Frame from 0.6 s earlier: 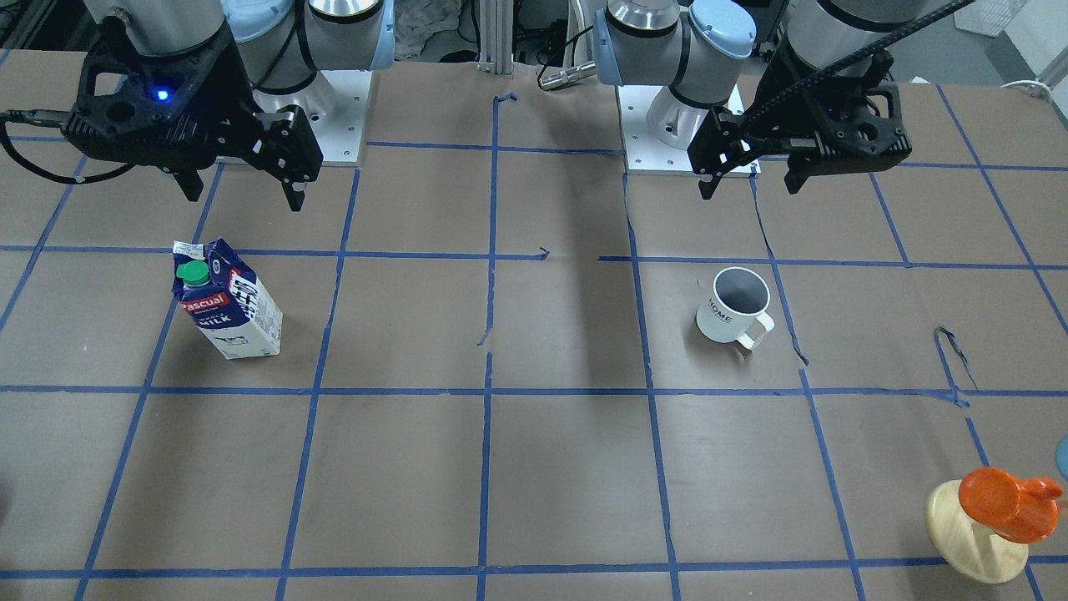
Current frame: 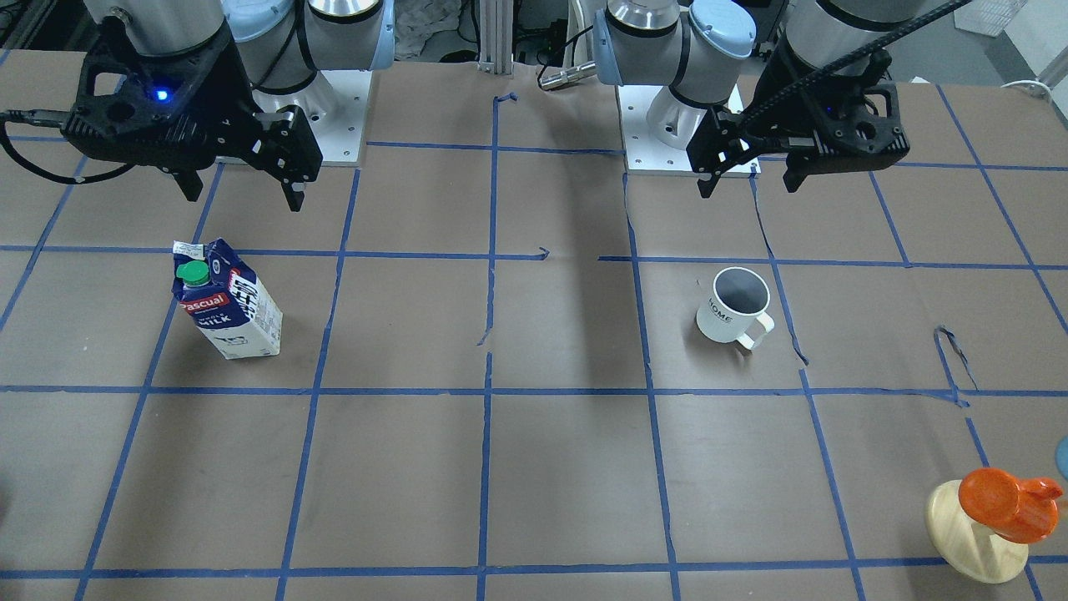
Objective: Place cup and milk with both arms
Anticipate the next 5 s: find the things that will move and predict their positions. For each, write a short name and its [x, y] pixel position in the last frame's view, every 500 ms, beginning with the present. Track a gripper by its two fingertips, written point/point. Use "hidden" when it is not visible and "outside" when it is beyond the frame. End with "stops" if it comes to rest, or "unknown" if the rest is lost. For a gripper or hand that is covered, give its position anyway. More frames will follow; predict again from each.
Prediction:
blue and white milk carton: [229, 302] [229, 302] [229, 302] [229, 302] [229, 302] [229, 302] [229, 303] [229, 309] [229, 315] [259, 314] [338, 303]
robot's left gripper: [783, 187]/[706, 192] [776, 189]/[700, 195] [774, 188]/[699, 194] [775, 187]/[699, 193] [774, 187]/[699, 193] [774, 187]/[699, 192] [787, 206]/[718, 215] [793, 258]/[740, 275] [794, 265]/[747, 286] [787, 272]/[745, 293] [768, 286]/[754, 293]
robot's right gripper: [294, 205]/[201, 195] [294, 205]/[201, 195] [293, 205]/[200, 195] [293, 205]/[199, 195] [291, 208]/[198, 198] [267, 230]/[179, 228] [232, 265]/[154, 268] [241, 279]/[177, 283] [220, 291]/[192, 292] [261, 290]/[234, 291] [383, 266]/[358, 266]

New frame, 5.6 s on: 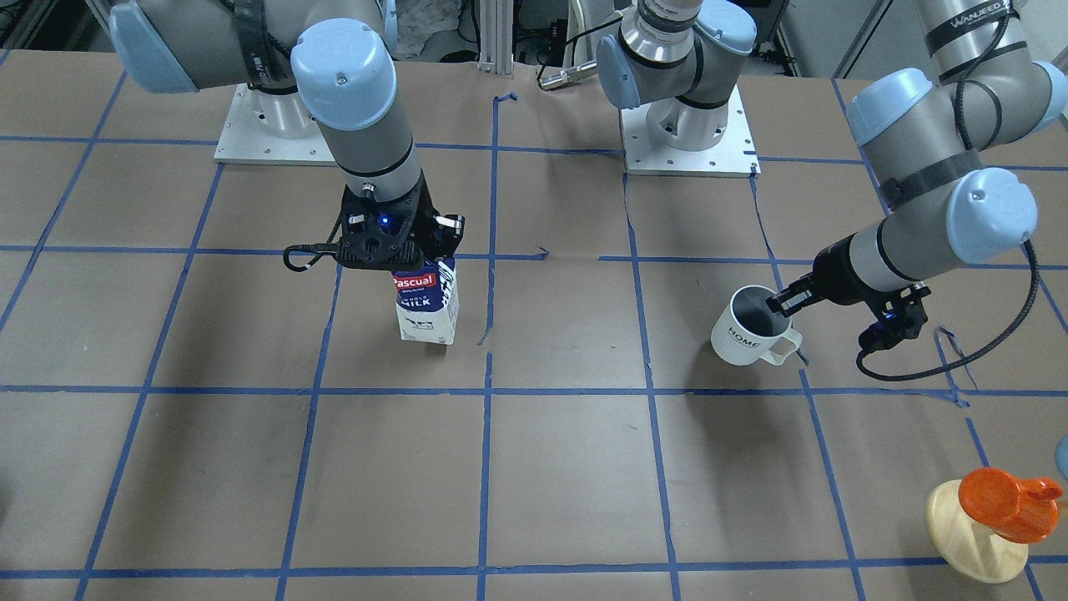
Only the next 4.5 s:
white mug: [753, 327] [681, 324] [610, 321] [573, 319] stops
robot's left gripper: [770, 303]/[768, 304] [700, 309]/[698, 311] [617, 298]/[615, 299] [586, 294]/[584, 295] [599, 297]/[575, 313] [671, 299]/[609, 320] [781, 253]/[707, 269] [816, 217]/[740, 231] [801, 202]/[727, 213] [798, 200]/[724, 212]
robot's right gripper: [433, 266]/[409, 265] [441, 274]/[416, 273] [446, 277]/[397, 276] [402, 259]/[321, 257] [319, 219]/[229, 221] [313, 205]/[224, 208] stops

